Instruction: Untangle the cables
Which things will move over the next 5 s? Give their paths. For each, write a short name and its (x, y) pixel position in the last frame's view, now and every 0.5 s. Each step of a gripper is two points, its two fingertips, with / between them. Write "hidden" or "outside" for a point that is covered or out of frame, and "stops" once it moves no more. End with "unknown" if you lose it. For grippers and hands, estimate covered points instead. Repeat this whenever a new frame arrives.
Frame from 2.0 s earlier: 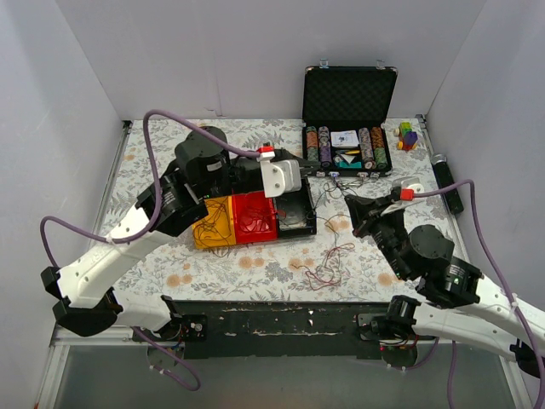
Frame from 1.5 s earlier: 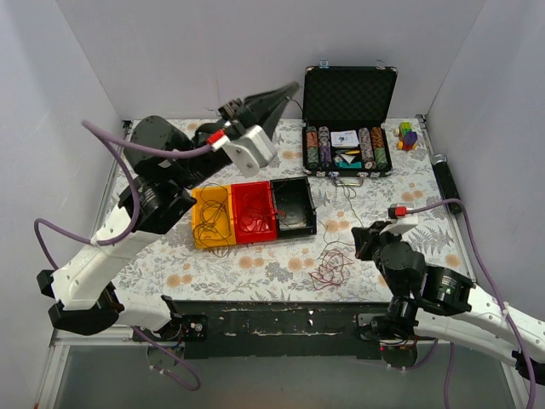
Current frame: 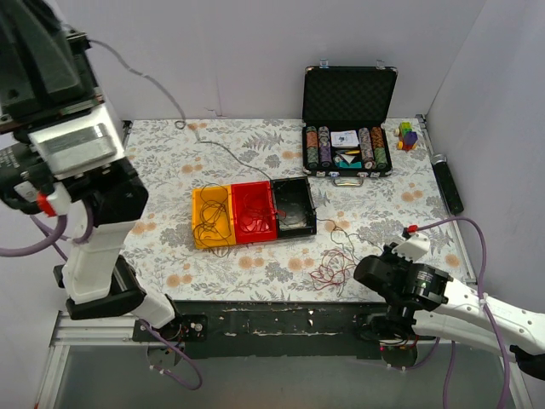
thin black cable: (209, 143) hidden (60, 119) (280, 140) (290, 143) (298, 145) (306, 155) (302, 166) (297, 180) (296, 197) (296, 204)
robot's left gripper: outside outside outside (257, 94)/(259, 96) (295, 96)/(297, 97) (290, 70)/(291, 71) (288, 70)/(290, 71) (299, 78)/(300, 80) (287, 112)/(288, 113) (294, 145)/(295, 146) (301, 190)/(301, 192)
robot's right gripper: (378, 259)/(378, 259) (384, 259)/(384, 259) (369, 246)/(369, 246) (364, 235)/(364, 235) (366, 231)/(366, 231) (366, 232)/(366, 232) (367, 234)/(367, 234) (368, 234)/(368, 234) (371, 233)/(371, 233) (373, 231)/(373, 231) (377, 226)/(377, 226)

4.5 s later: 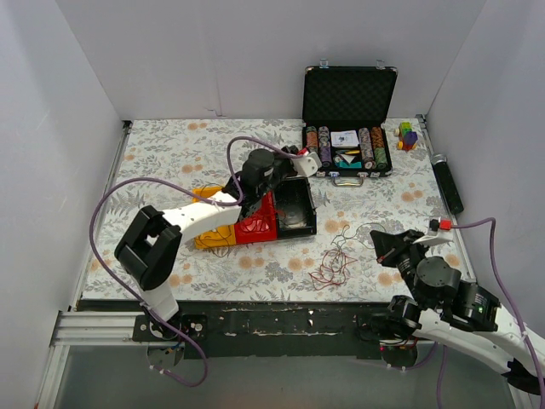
thin black cable: (296, 199) (296, 204) (295, 210) stops
thin black cable: (347, 247) (347, 245) (347, 243) (344, 239) (339, 231) (333, 224) (331, 229) (329, 212) (327, 201) (323, 195) (319, 192)
thin red cable: (332, 268) (332, 267) (332, 266) (332, 265) (330, 261) (326, 258) (328, 260) (322, 258) (319, 249) (316, 243) (314, 241)
robot's left gripper: (295, 147)/(296, 148) (300, 192)/(300, 193) (306, 171)/(311, 195) (306, 142)/(311, 181) (328, 205)/(321, 241) (341, 212)/(336, 247) (342, 209)/(343, 211) (347, 186)/(348, 187) (348, 178)/(348, 180) (342, 169)/(342, 171) (340, 169)/(340, 172)
robot's right gripper: (373, 231)/(373, 231) (377, 225)/(377, 225) (375, 223)/(375, 223) (365, 219)/(365, 219) (354, 205)/(354, 205) (341, 197)/(341, 197) (338, 199)/(339, 199) (340, 227)/(360, 223) (321, 236)/(340, 228) (332, 233)/(332, 233) (332, 232)/(345, 225)

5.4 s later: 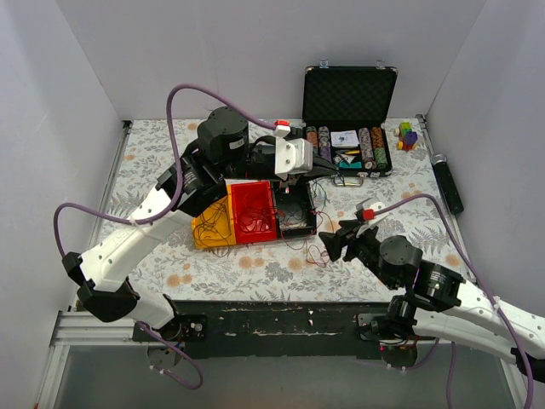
thin black cable: (319, 192) (315, 136) (311, 79) (296, 68) (305, 170) (302, 207) (304, 211) (295, 212) stops
thin red cable: (313, 242) (323, 243) (333, 244) (339, 255) (345, 251) (350, 246) (352, 244) (351, 244) (351, 243) (340, 244) (339, 251)
robot's left gripper: (339, 171)/(339, 173) (331, 122)/(331, 124) (299, 51)/(301, 53) (294, 46)/(296, 47) (308, 146)/(309, 148) (308, 190)/(308, 191) (305, 191)/(308, 201) (292, 177)/(299, 196) (298, 177)/(304, 192) (277, 162)/(287, 184) (273, 122)/(288, 149)
robot's right gripper: (320, 232)/(338, 222) (334, 233)/(334, 233) (346, 256)/(346, 256) (363, 258)/(363, 258) (367, 248)/(367, 248) (369, 244)/(369, 244) (372, 240)/(372, 240) (367, 239)/(367, 239) (365, 237)/(365, 237) (347, 234)/(347, 234) (327, 247)/(339, 247)

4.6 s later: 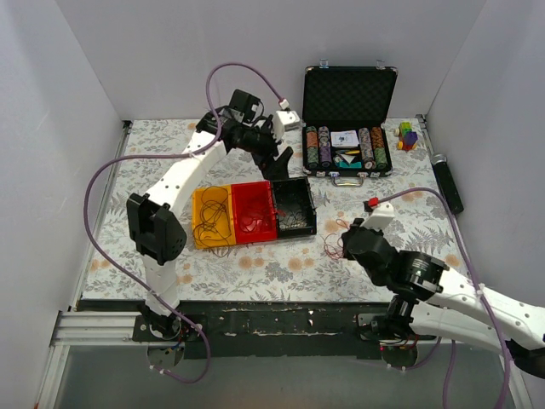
thin red cable: (339, 244) (339, 252) (339, 261) (340, 265) (287, 199) (254, 200) (254, 213) (255, 220) stops
robot's left gripper: (278, 156)/(289, 179) (268, 115)/(284, 144) (188, 106)/(215, 120) (165, 140)/(190, 148) (148, 151)/(174, 152) (139, 153)/(165, 153) (141, 156)/(166, 156) (143, 155)/(168, 155) (144, 154)/(169, 156) (145, 155)/(170, 157) (145, 167)/(169, 163)
robot's right gripper: (344, 234)/(344, 234) (325, 248)/(337, 247) (326, 259)/(332, 258) (329, 256)/(329, 256) (276, 183)/(276, 183) (235, 170)/(235, 170) (244, 186)/(244, 186) (241, 210)/(242, 210) (233, 202)/(252, 193) (256, 180)/(279, 172) (303, 194)/(329, 188)

